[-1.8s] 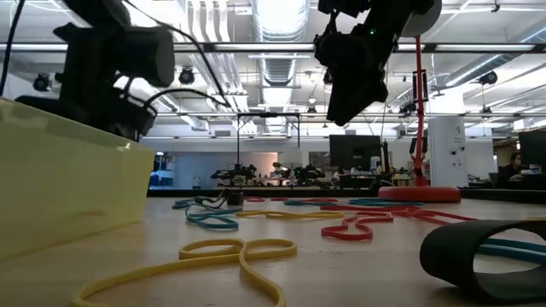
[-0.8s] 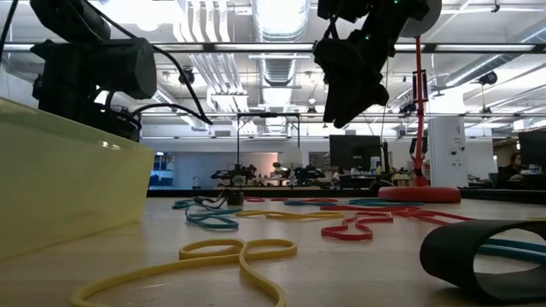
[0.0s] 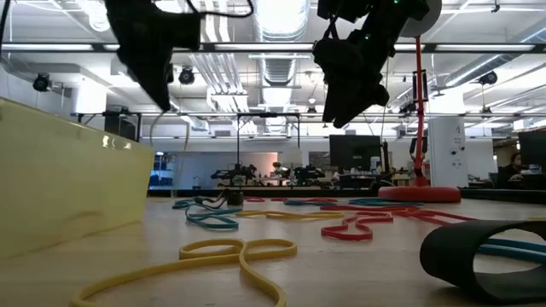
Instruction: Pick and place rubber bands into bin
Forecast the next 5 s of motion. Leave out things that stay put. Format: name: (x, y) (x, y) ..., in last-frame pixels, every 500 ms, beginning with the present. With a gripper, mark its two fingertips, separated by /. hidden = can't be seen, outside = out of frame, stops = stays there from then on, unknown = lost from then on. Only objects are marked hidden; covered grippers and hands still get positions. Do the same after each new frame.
yellow rubber band: (168, 157) hidden (154, 194) (176, 210) (195, 224) (195, 224) (195, 224) (195, 224) (184, 210) (134, 137) (106, 72)
robot's left gripper: (166, 107)/(166, 107) outside outside (53, 32)/(53, 32) (66, 73)/(66, 73) (59, 63)/(59, 62) (64, 64)/(64, 64) (67, 71)/(67, 71) (68, 76)/(68, 76) (75, 75)/(75, 75) (81, 53)/(81, 53)
robot's right gripper: (325, 125)/(334, 130) (330, 131)/(338, 135) (327, 130)/(334, 134) (341, 130)/(338, 134) (263, 125)/(264, 132) (179, 162)/(194, 167) (195, 213)/(204, 211) (199, 216)/(202, 216) (194, 200)/(194, 200) (145, 48)/(145, 48) outside

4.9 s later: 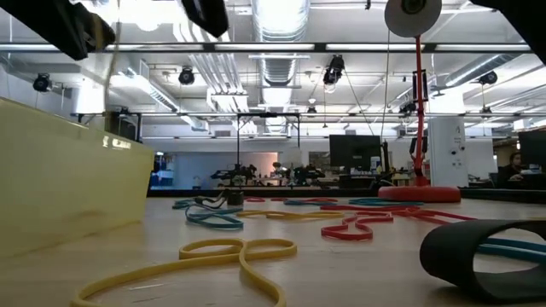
blue rubber band: (184, 205) (184, 205) (184, 205) (184, 205) (184, 205) (184, 205) (185, 202) hidden (9, 77) hidden hidden
robot's left gripper: (81, 57)/(81, 57) (101, 55)/(101, 55) (119, 63)/(111, 59) (178, 123)/(173, 123) (182, 181)/(172, 183) (179, 203)/(171, 205) (175, 189)/(175, 189) (130, 37)/(130, 37) outside outside (40, 15)/outside
robot's right gripper: outside outside outside/(105, 26) (273, 74)/(287, 81) (320, 97)/(323, 99) (327, 102)/(333, 103) (335, 116)/(338, 116) (323, 150)/(324, 146) (302, 159)/(304, 156) (300, 143)/(298, 141) (302, 103)/(299, 106)

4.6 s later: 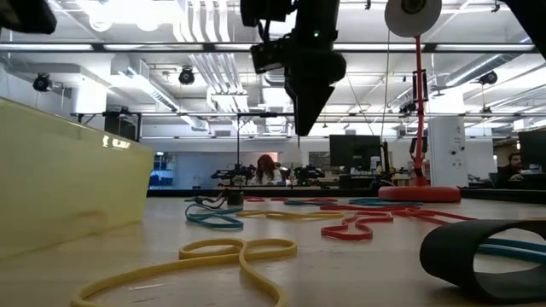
red rubber band: (367, 208) (367, 208) (367, 208) (367, 208) (366, 208) (363, 208) (312, 145) (229, 76) (100, 84) hidden hidden
robot's left gripper: outside (91, 23)/outside (168, 92)/(174, 84) (173, 102)/(178, 96) (170, 108)/(174, 103) (169, 109)/(173, 104) (171, 107)/(174, 102) (141, 76)/(142, 68) (121, 53)/(122, 44) (122, 61)/(120, 54) (123, 66)/(120, 59)
robot's right gripper: (302, 137)/(300, 136) (311, 101)/(307, 104) (367, 103)/(364, 108) (392, 175)/(381, 176) (381, 225)/(373, 223) (364, 234)/(364, 234) (296, 137)/(296, 137) (217, 68)/(217, 68) (81, 46)/(81, 46) outside outside/(17, 109)

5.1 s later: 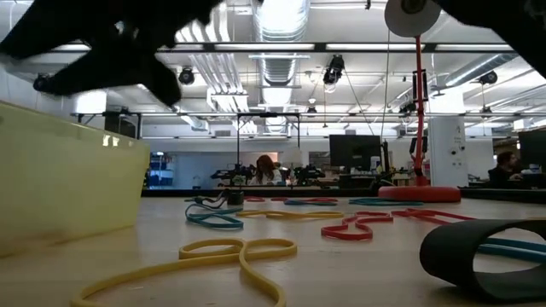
robot's left gripper: (122, 65)/(120, 59) (138, 64)/(135, 55) (187, 152)/(195, 152) (192, 174)/(204, 173) (191, 179)/(203, 179) (170, 162)/(169, 161) (167, 169)/(172, 168) (148, 184)/(149, 183) (181, 179)/(189, 178) (186, 195)/(196, 192) (192, 187)/(202, 185)
robot's right gripper: (7, 44)/(40, 78) (247, 69)/(247, 84) (463, 58)/(448, 68) (518, 116)/(515, 108) (519, 115)/(528, 106) (502, 116)/(509, 106) (523, 124)/(524, 112) outside outside outside outside

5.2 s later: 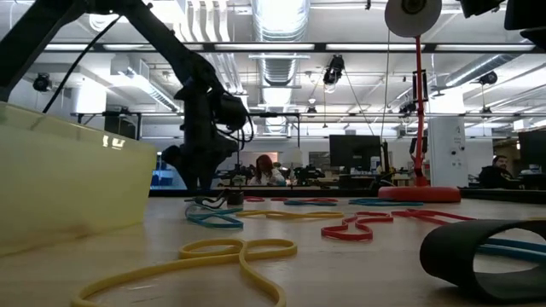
robot's left gripper: (192, 188)/(202, 187) (189, 187)/(199, 186) (192, 185)/(202, 182) (184, 185)/(193, 185) (177, 190)/(185, 190) (177, 189)/(181, 189) (186, 181)/(190, 180) (177, 189)/(181, 188) (198, 176)/(202, 175) (235, 161)/(240, 159) (200, 180)/(207, 178)

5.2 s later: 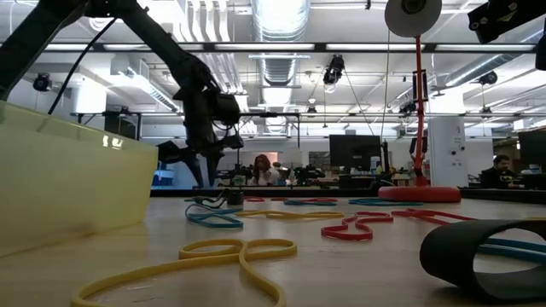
robot's left gripper: (201, 180)/(208, 179) (197, 186)/(204, 186) (207, 181)/(214, 179) (183, 168)/(190, 168) (168, 190)/(175, 189) (185, 189)/(192, 188) (188, 196)/(195, 194) (192, 185)/(198, 183) (184, 194)/(191, 193) (185, 198)/(188, 197) (195, 196)/(195, 196)

